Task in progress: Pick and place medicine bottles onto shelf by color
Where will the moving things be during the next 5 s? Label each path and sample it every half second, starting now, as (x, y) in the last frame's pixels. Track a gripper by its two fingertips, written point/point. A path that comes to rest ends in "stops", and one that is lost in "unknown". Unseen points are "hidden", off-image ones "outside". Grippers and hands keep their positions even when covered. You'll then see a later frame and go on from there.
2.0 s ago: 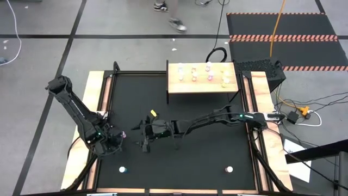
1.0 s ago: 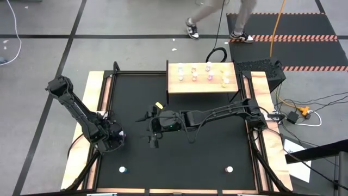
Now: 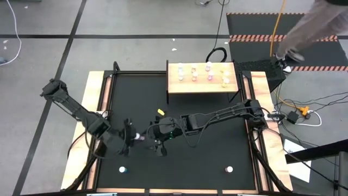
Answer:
purple medicine bottle: (139, 137) (142, 134) (145, 130) (146, 126) (147, 121) (148, 117) (179, 102) (203, 94) (208, 85) (211, 80) (211, 82)
left gripper: (144, 136)/(142, 140) (147, 132)/(145, 137) (149, 128)/(148, 133) (149, 124)/(150, 130) (148, 120)/(151, 129) (147, 117)/(152, 127) (144, 110)/(147, 120) (145, 99)/(150, 109) (144, 95)/(150, 104) (143, 91)/(149, 100) (142, 87)/(149, 96)
right gripper: (143, 133)/(148, 148) (143, 130)/(147, 142) (143, 126)/(146, 136) (143, 122)/(145, 130) (144, 119)/(146, 125) (145, 116)/(146, 120) (176, 101)/(176, 105) (202, 91)/(200, 95) (209, 82)/(205, 85) (213, 76)/(208, 79) (213, 77)/(208, 80)

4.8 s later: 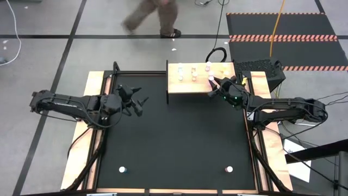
left gripper: (142, 88)/(149, 97) (142, 86)/(149, 95) (143, 87)/(150, 95) (144, 88)/(151, 96) (146, 88)/(152, 96) (146, 92)/(152, 100) (146, 94)/(152, 103) stops
right gripper: (213, 77)/(208, 80) (213, 78)/(208, 81) (214, 77)/(207, 81) (207, 94)/(204, 101) (199, 111)/(200, 121) (213, 147)/(215, 160) (220, 158)/(223, 171) (224, 162)/(227, 174) (224, 164)/(227, 174) stops

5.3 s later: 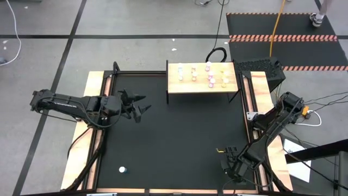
red medicine bottle: hidden hidden (201, 119) hidden hidden hidden hidden (196, 83) hidden (196, 83) (196, 83)
left gripper: (146, 96)/(152, 105) (146, 97)/(152, 106) (146, 98)/(152, 106) (147, 100)/(152, 107) (147, 100)/(152, 107) (147, 100)/(152, 107) (147, 100)/(152, 107) (147, 103)/(151, 111) (146, 121)/(146, 129) (136, 144)/(134, 151) (132, 147)/(130, 153)
right gripper: (225, 167)/(227, 172) (208, 135)/(210, 140) (197, 108)/(198, 114) (195, 90)/(196, 95) (195, 79)/(194, 84) (196, 80)/(195, 85) (196, 77)/(194, 84) (190, 70)/(187, 79) (167, 88)/(166, 99) (145, 130)/(148, 138) (133, 140)/(135, 150)

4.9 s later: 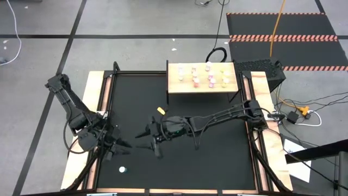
blue medicine bottle: (123, 170) (123, 170) (123, 170) (123, 170) (124, 169) (129, 164) (136, 157) (141, 151) hidden hidden hidden
left gripper: (133, 147)/(130, 153) (129, 147)/(127, 153) (110, 155)/(108, 161) (117, 161)/(115, 171) (123, 164)/(122, 172) (131, 162)/(129, 167) (139, 155)/(138, 160) (145, 148)/(144, 153) (146, 148)/(146, 152) (147, 147)/(146, 152) (147, 144)/(146, 152)
right gripper: (135, 137)/(136, 146) (123, 152)/(129, 162) (124, 158)/(129, 167) (125, 157)/(131, 165) (123, 150)/(131, 159) (127, 146)/(133, 156) (134, 146)/(138, 157) (136, 146)/(140, 156) (139, 148)/(141, 155) (140, 149)/(142, 154) (140, 147)/(142, 152)

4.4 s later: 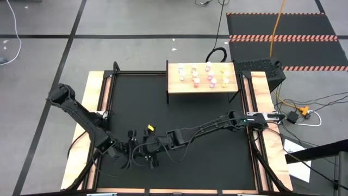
blue medicine bottle: hidden hidden hidden hidden (154, 100) hidden hidden (184, 83) (183, 85) stops
left gripper: (147, 148)/(146, 152) (147, 145)/(146, 152) (147, 142)/(146, 152) (144, 136)/(145, 147) (140, 127)/(142, 140) (141, 117)/(145, 130) (142, 112)/(146, 124) (142, 110)/(146, 121) (142, 109)/(146, 121) (144, 108)/(148, 120) (138, 92)/(140, 97)
right gripper: (140, 149)/(142, 154) (140, 147)/(142, 152) (140, 145)/(141, 150) (144, 127)/(145, 132) (151, 99)/(152, 104) (169, 82)/(169, 86) (179, 76)/(177, 81) (182, 78)/(180, 82) (182, 80)/(180, 84) (183, 76)/(180, 83) (197, 84)/(196, 87)

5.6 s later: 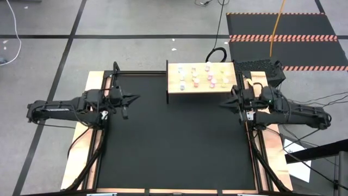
left gripper: (140, 95)/(140, 96) (142, 100)/(142, 101) (141, 107)/(141, 108) (140, 113)/(140, 114) (139, 118)/(139, 119) stops
right gripper: (219, 105)/(219, 106) (221, 115)/(221, 117) stops

